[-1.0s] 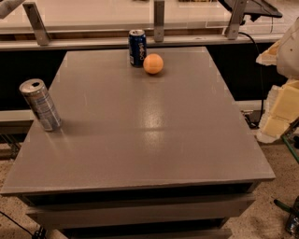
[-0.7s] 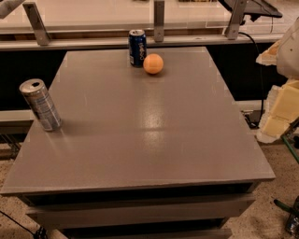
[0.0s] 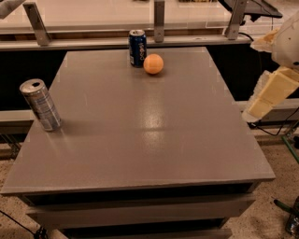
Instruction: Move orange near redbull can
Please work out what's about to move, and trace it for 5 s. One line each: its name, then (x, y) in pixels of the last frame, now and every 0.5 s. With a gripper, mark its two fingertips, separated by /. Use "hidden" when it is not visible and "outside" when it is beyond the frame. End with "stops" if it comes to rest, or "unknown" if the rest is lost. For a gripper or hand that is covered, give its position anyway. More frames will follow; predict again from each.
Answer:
orange: (153, 64) (153, 64) (153, 64) (153, 64) (153, 64) (153, 64) (153, 64) (152, 65) (148, 69) (147, 67) (147, 62)
robot gripper: (248, 118)/(251, 45) (223, 101)/(230, 42) (198, 84)/(209, 38) (180, 73)/(193, 36) (175, 72)/(187, 37) (162, 71)/(173, 38) (153, 74)/(165, 41) (147, 76)/(158, 49) (142, 75)/(146, 62) (141, 73)/(145, 60) (142, 69)/(145, 55)

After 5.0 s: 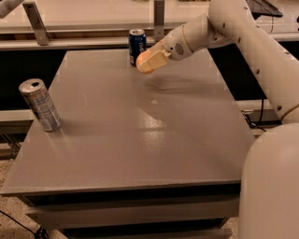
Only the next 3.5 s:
orange: (147, 62) (147, 54) (126, 62) (101, 74) (89, 87) (76, 99) (74, 106) (77, 109)
robot gripper: (142, 69)/(145, 55) (141, 61)/(145, 47) (121, 70)/(123, 54) (98, 83)/(97, 65) (86, 96)/(83, 77) (75, 109)/(70, 89) (75, 118)/(65, 89) (80, 124)/(65, 84)

